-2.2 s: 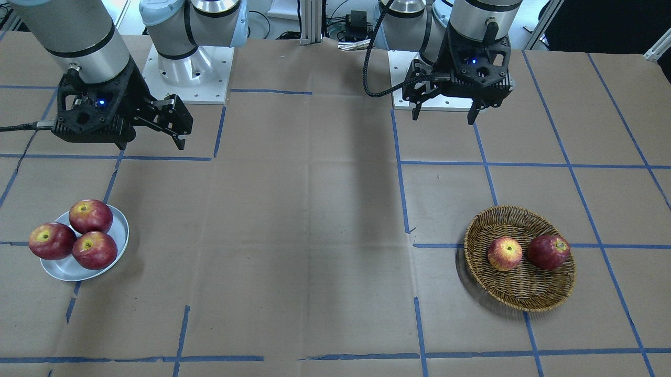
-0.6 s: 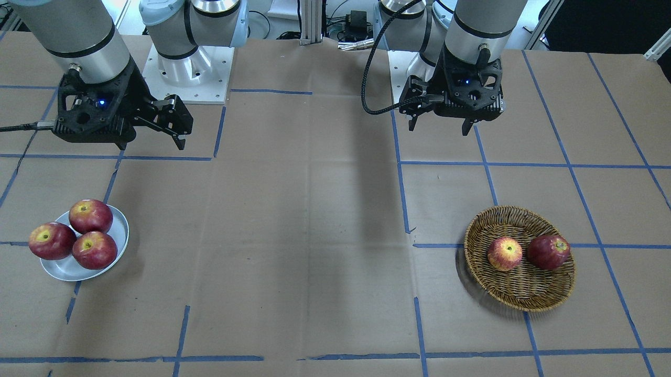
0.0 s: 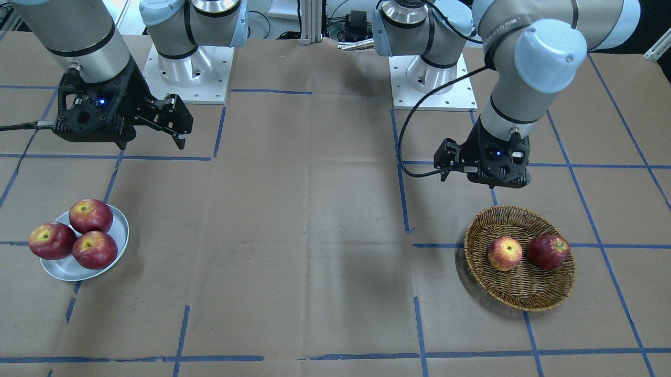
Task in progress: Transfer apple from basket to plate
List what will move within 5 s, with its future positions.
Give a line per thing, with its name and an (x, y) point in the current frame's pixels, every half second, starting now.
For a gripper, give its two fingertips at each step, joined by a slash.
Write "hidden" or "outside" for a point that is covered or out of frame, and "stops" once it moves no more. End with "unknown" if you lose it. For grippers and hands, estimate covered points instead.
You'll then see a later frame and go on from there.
red-yellow apple: (505, 253) (505, 253) (504, 253) (484, 251) (463, 249) (415, 250) (347, 254) (306, 256) stops
robot's left gripper: (488, 183)/(444, 177) (524, 241)/(483, 231) (520, 260)/(483, 251) (515, 259)/(489, 253) (502, 254)/(476, 251) (400, 238)/(374, 239) (327, 246)/(299, 247) (319, 250)/(289, 251) (333, 240)/(292, 242) (413, 187)/(363, 185) (484, 123)/(431, 118)
robot's right gripper: (181, 146)/(128, 146) (181, 146)/(128, 146) (181, 146)/(128, 146) (181, 146)/(128, 146) (182, 146)/(128, 146) (182, 146)/(128, 146) (182, 146)/(128, 146) (182, 146)/(128, 146) (181, 146)/(128, 146) (182, 146)/(129, 146) (193, 164)/(141, 158)

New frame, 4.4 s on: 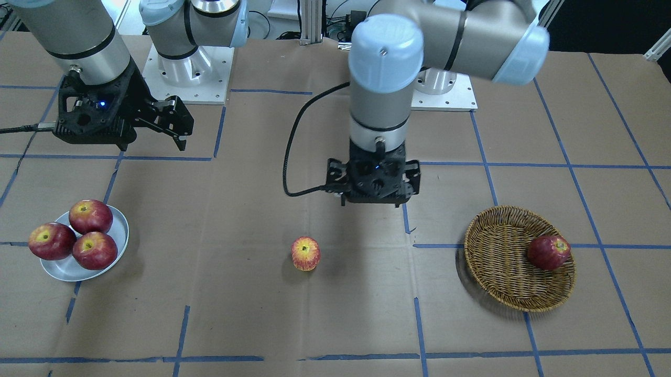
red-yellow apple: (305, 253) (305, 253) (305, 253) (305, 253) (305, 253) (305, 254) (305, 254) (304, 254) (268, 258) (226, 262) (173, 257)
robot's left gripper: (394, 203)/(345, 201) (477, 126)/(424, 122) (491, 123)/(439, 117) (496, 121)/(442, 115) (501, 113)/(446, 108) stops
robot's right gripper: (182, 146)/(129, 146) (186, 157)/(134, 152) (256, 199)/(208, 192) (310, 233)/(269, 222) (320, 255)/(283, 243) (318, 257)/(283, 244) (319, 261)/(285, 248) (315, 262)/(288, 252) (312, 266)/(290, 258) (287, 270)/(261, 263) (175, 260)/(145, 259)

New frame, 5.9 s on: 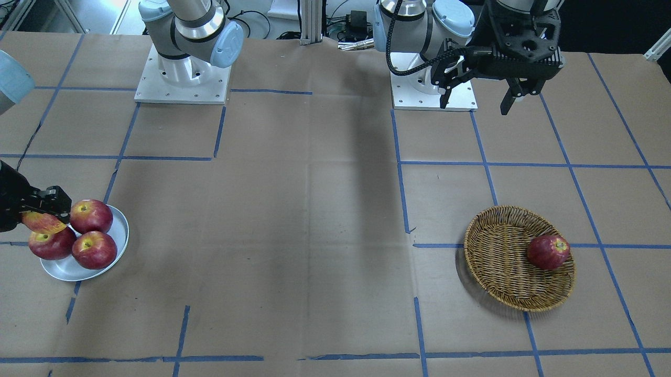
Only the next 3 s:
red-yellow apple: (42, 218) (52, 222) (61, 226) (63, 225) stops
robot's right gripper: (67, 220)/(40, 225) (75, 223)/(48, 227) (82, 230)/(55, 235) (80, 231)/(44, 236) (67, 223)/(17, 230) (89, 198)/(32, 202) (151, 157)/(94, 153)

